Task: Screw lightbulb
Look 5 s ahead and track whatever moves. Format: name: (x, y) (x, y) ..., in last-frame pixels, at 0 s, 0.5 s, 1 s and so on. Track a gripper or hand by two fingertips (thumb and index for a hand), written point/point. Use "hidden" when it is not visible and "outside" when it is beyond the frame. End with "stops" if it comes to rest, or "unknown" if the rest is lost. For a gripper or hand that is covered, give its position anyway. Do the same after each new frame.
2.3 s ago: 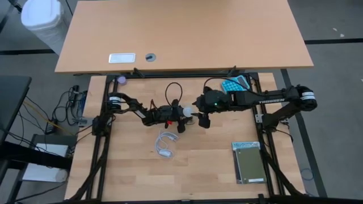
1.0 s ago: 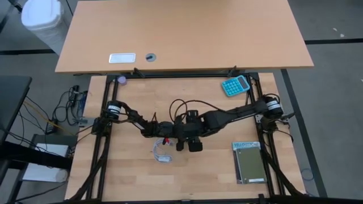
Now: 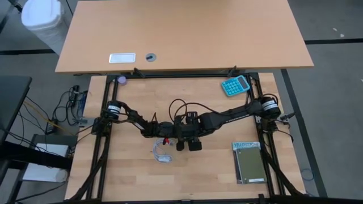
robot's left gripper: (193, 130)/(194, 137) (193, 130)/(194, 137) (193, 130)/(194, 137) (193, 130)/(194, 137) (193, 129)/(194, 136) (192, 126)/(194, 132) (189, 123)/(192, 129) stops
robot's right gripper: (188, 138)/(187, 125) (189, 135)/(188, 123) (189, 134)/(189, 124) (192, 134)/(192, 124) (192, 134)/(193, 124) (190, 133)/(193, 124) (187, 129)/(192, 121) (184, 129)/(189, 120) (184, 128)/(189, 119) (181, 125)/(185, 117) (186, 115)/(191, 104)

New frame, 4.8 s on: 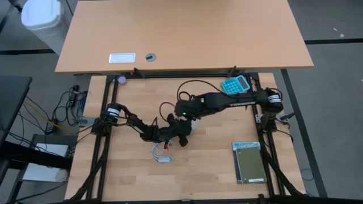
white trash can lid: (41, 12) (41, 12) (41, 12) (41, 12) (41, 12) (41, 12) (41, 12) (41, 12) (41, 12) (38, 8) (35, 5)
robot's right gripper: (180, 122)/(184, 112) (201, 116)/(207, 106) (202, 128)/(206, 119) (197, 127)/(199, 117) (190, 130)/(191, 120) (190, 130)/(191, 120) (192, 130)/(193, 121) (190, 130)/(191, 120) (189, 130)/(190, 120) (189, 128)/(189, 121) (188, 127)/(189, 120)

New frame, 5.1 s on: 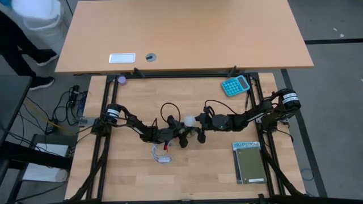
white trash can lid: (34, 4) (54, 4) stops
hand on the left: (10, 3)/(8, 7) (5, 19)/(6, 23) (9, 24)/(8, 29) (31, 17)/(29, 22) (46, 25)/(44, 29) (47, 28)/(45, 32) (45, 28)/(43, 32) (43, 24)/(43, 29) (40, 9)/(45, 16) outside outside
hand on the right: outside outside outside outside (49, 16)/(54, 18) (51, 21)/(55, 22) (53, 25)/(56, 26) (52, 25)/(56, 26) outside outside outside
robot's right gripper: (188, 126)/(189, 119) (185, 125)/(187, 118) (185, 124)/(188, 118) (185, 130)/(187, 121) (189, 129)/(191, 118) (188, 131)/(188, 120) (186, 132)/(186, 121) (183, 131)/(183, 123) (183, 129)/(183, 122) (182, 126)/(184, 120) (183, 125)/(186, 119)

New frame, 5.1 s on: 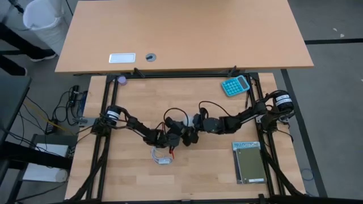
robot's right gripper: (183, 125)/(185, 119) (182, 128)/(185, 118) (183, 129)/(186, 119) (184, 129)/(186, 120) (187, 130)/(188, 120) (190, 129)/(190, 118) (192, 126)/(189, 115) (191, 127)/(187, 115) (190, 129)/(186, 117) stops

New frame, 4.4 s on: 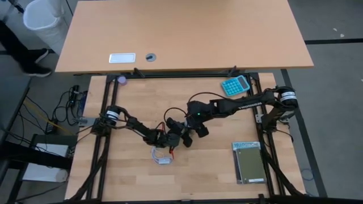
hand on the left: outside (14, 10)/(16, 16) (25, 16)/(25, 22) (38, 25)/(37, 29) (44, 26)/(44, 30) (42, 22)/(45, 25) outside outside outside outside outside
hand on the right: outside (54, 26)/(58, 27) (54, 26)/(57, 27) (52, 26)/(56, 27) (46, 21)/(51, 21) (39, 12)/(43, 11) outside outside outside outside outside
robot's right gripper: (189, 128)/(185, 118) (188, 129)/(184, 118) (188, 128)/(184, 119) (187, 127)/(184, 117) (187, 130)/(184, 120) (186, 129)/(185, 121) (183, 127)/(185, 120) (182, 128)/(184, 120) (183, 130)/(186, 120) (189, 133)/(190, 120) (196, 129)/(198, 117)

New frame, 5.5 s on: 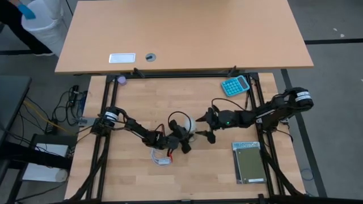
white light bulb: (190, 125) (192, 128) (192, 126) (191, 127) (191, 127) (191, 127) (193, 130) (193, 131) stops
white trash can lid: (53, 6) (53, 6) (53, 6) (53, 6) (53, 6) (53, 6) (49, 5) (35, 6) (40, 12) stops
hand on the left: (34, 14)/(34, 19) (53, 27)/(50, 31) (50, 29)/(48, 33) (48, 30)/(45, 33) (47, 30)/(45, 34) (43, 25)/(41, 29) (31, 3)/(30, 9) outside (6, 3)/(3, 9) outside outside
robot's right gripper: (196, 132)/(196, 121) (193, 137)/(192, 125) (194, 139)/(192, 128) (195, 141)/(194, 130) (193, 136)/(193, 125) (193, 137)/(192, 127) (196, 140)/(196, 129) (196, 137)/(195, 126) (193, 138)/(193, 127) stops

